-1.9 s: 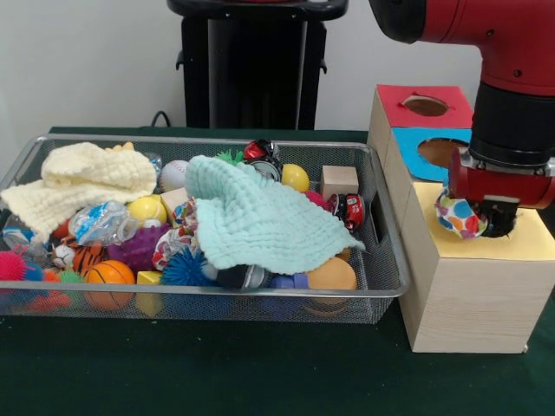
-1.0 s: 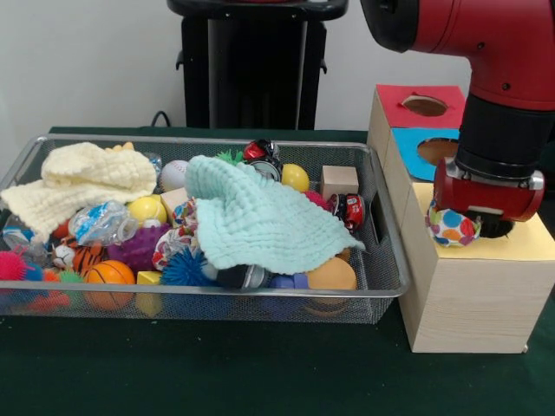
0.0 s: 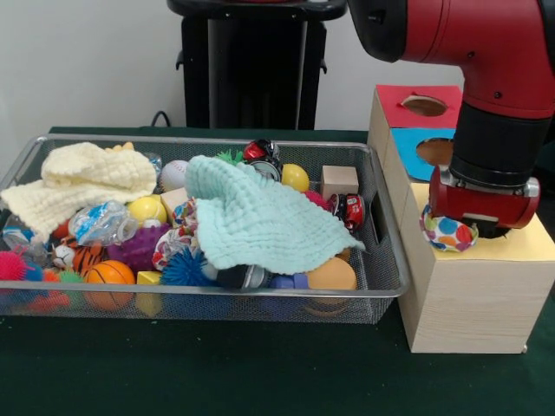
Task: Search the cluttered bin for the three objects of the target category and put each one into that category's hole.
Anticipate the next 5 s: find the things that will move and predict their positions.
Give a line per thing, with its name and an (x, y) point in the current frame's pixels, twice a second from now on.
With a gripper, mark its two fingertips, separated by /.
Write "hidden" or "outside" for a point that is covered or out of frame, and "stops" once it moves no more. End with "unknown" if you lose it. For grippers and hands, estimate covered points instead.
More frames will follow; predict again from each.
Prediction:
crumpled polka-dot paper: (453, 228) (453, 226) (454, 215) (453, 211) (452, 208) (453, 206) (454, 204) (461, 199) stops
gripper: (456, 275)/(456, 275) (457, 272)/(457, 272) (461, 251)/(461, 251) (471, 238)/(471, 238) (483, 237)/(457, 233) (484, 237)/(457, 233) (491, 223)/(463, 220) (528, 177)/(486, 173) (542, 159)/(498, 155) (529, 179)/(485, 175) (501, 191)/(501, 191)

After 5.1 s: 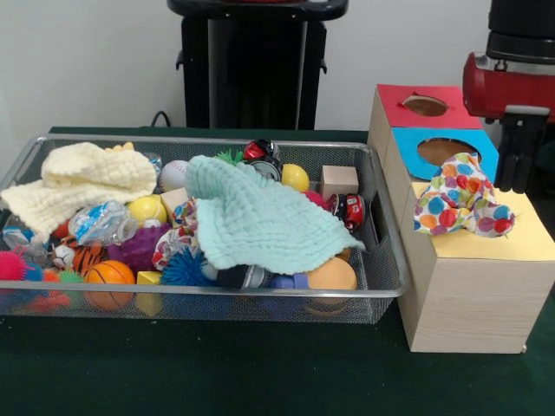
crumpled polka-dot paper: (461, 199) (461, 199) (461, 199) (461, 205) (471, 211) (474, 214) (471, 215) (469, 209) stops
gripper: (500, 192)/(500, 192) (493, 196)/(493, 196) (476, 199)/(476, 199) (458, 215)/(458, 215) (476, 237)/(476, 237) (478, 247)/(478, 247) (476, 249)/(476, 249) (481, 224)/(481, 224) (493, 169)/(493, 169) (504, 150)/(504, 150) (473, 149)/(473, 149)

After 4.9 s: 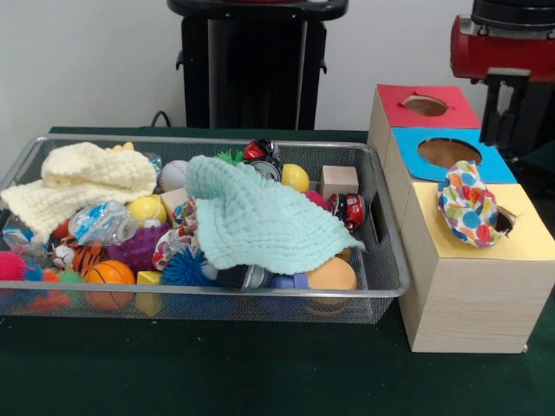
gripper: (482, 148)/(482, 148) (449, 155)/(449, 155) (421, 194)/(421, 194) (408, 223)/(408, 223) (406, 228)/(406, 228) (409, 223)/(409, 223) (431, 216)/(431, 216) (431, 222)/(431, 222) (433, 222)/(433, 222) stops

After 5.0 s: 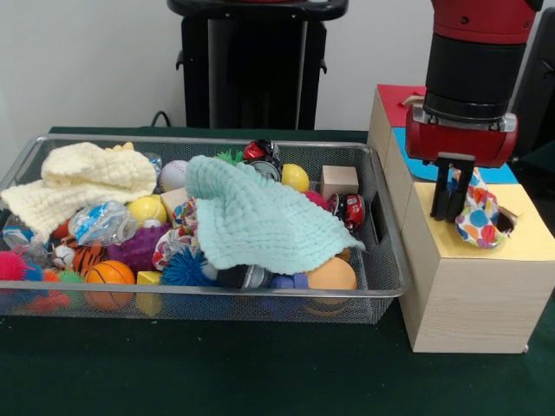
crumpled polka-dot paper: (475, 207) (477, 206) (482, 208) (483, 208) (482, 206) (482, 207) (484, 206) (483, 210) (482, 218) (481, 225) (481, 224)
gripper: (436, 221)/(436, 221) (437, 220)/(437, 220) (446, 211)/(446, 211) (451, 208)/(451, 208) (444, 218)/(444, 218) (445, 217)/(445, 217) (461, 213)/(461, 213) (473, 213)/(473, 213) (450, 252)/(450, 252) (453, 261)/(453, 261) (458, 256)/(458, 256)

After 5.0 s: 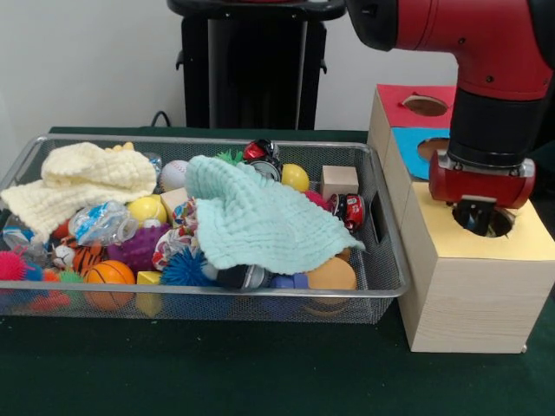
crumpled polka-dot paper: (481, 224) (481, 218) (476, 214) stops
gripper: (458, 256)/(458, 256) (477, 220)/(477, 220) (498, 172)/(498, 172) (483, 161)/(483, 161) (477, 161)/(477, 161) (473, 159)/(473, 159) (471, 156)/(471, 156) (473, 152)/(473, 152) (473, 152)/(473, 152) (473, 153)/(473, 153) (473, 159)/(473, 159)

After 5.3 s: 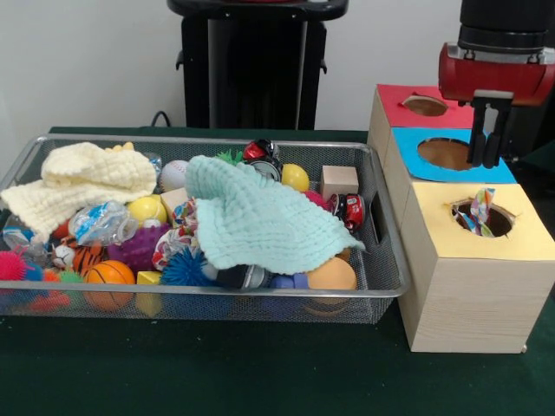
gripper: (472, 168)/(472, 168) (466, 173)/(466, 173) (446, 176)/(446, 176) (443, 180)/(443, 180) (443, 187)/(443, 187) (413, 187)/(413, 187) (373, 192)/(373, 192) (373, 190)/(358, 189) (381, 189)/(348, 186) (334, 155)/(301, 153) (296, 135)/(266, 133)

